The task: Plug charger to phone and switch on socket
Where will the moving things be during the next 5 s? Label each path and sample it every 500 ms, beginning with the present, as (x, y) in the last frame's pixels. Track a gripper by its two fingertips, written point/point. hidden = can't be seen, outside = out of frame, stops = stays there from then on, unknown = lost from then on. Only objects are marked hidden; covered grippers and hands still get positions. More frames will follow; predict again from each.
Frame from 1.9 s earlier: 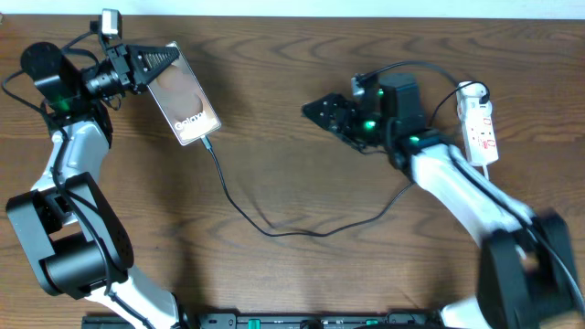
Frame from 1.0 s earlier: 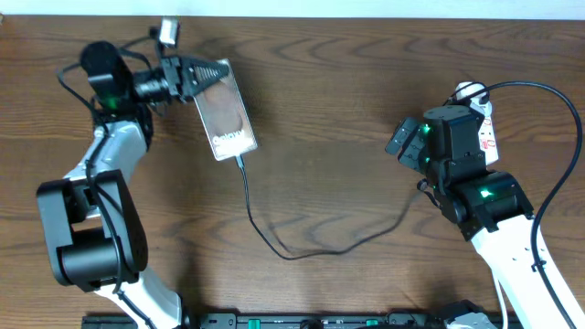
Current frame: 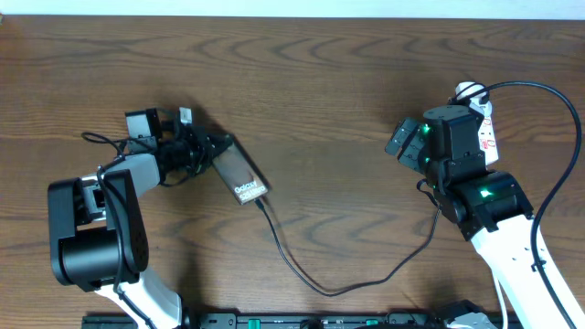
Galaxy smartphone: (238, 169) (234, 177) (231, 183) (228, 187) (224, 192) (220, 195) (218, 202) (229, 199) stops
robot's left gripper: (228, 143)/(229, 142) (221, 157)/(222, 156) (219, 160)/(224, 153) (217, 164)/(228, 149) (211, 171)/(225, 151) (207, 177)/(224, 154) (203, 187)/(224, 162) (201, 188)/(224, 163) (201, 188)/(224, 163) (179, 185)/(209, 162) (164, 135)/(202, 126)
robot's right gripper: (399, 128)/(442, 150) (399, 128)/(442, 150) (398, 128)/(441, 150) (398, 128)/(441, 150) (398, 128)/(441, 150) (398, 128)/(441, 150) (397, 128)/(440, 151) (397, 128)/(440, 151) (397, 128)/(440, 151) (397, 129)/(440, 151) (384, 128)/(426, 144)

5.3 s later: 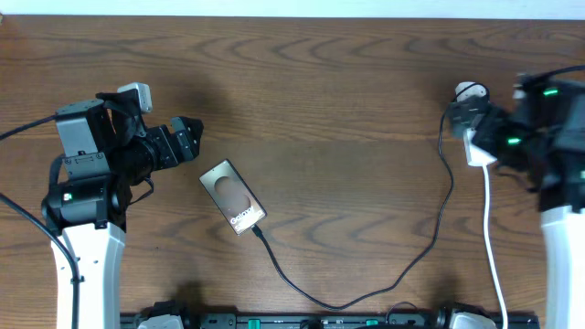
robot's right gripper: (451, 110)/(491, 133) (501, 107)/(533, 129) (476, 117)/(500, 132) (477, 109)/(501, 120) (470, 104)/(493, 114) (468, 107)/(492, 119) (463, 105)/(485, 116) stops

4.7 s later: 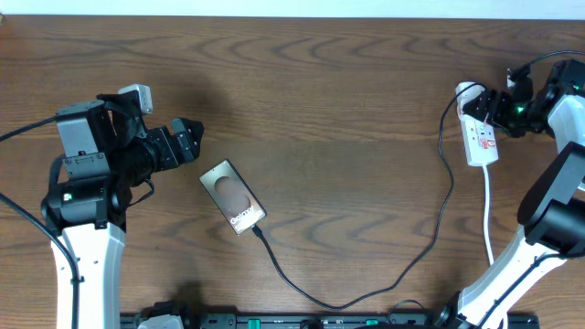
robot's left gripper: (163, 134)/(202, 126) (163, 134)/(202, 126) (163, 134)/(202, 126) (163, 134)/(202, 126) (163, 134)/(202, 126) (163, 134)/(202, 126) (141, 159)/(192, 157) (119, 170)/(173, 167) (135, 183)/(181, 177) (141, 190)/(187, 186) (141, 190)/(187, 186)
robot's right gripper: (466, 108)/(487, 119) (466, 108)/(486, 119) (465, 108)/(484, 118) (475, 121)/(504, 139) (507, 102)/(549, 127) stops

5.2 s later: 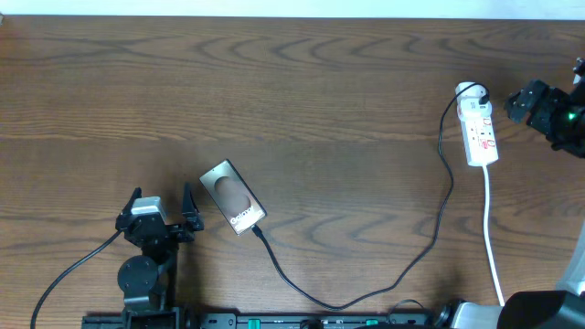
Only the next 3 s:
robot's right gripper: (508, 101)/(551, 126) (497, 85)/(542, 103) (424, 147)/(472, 142) (424, 189)/(474, 187) (428, 187)/(479, 185) stops

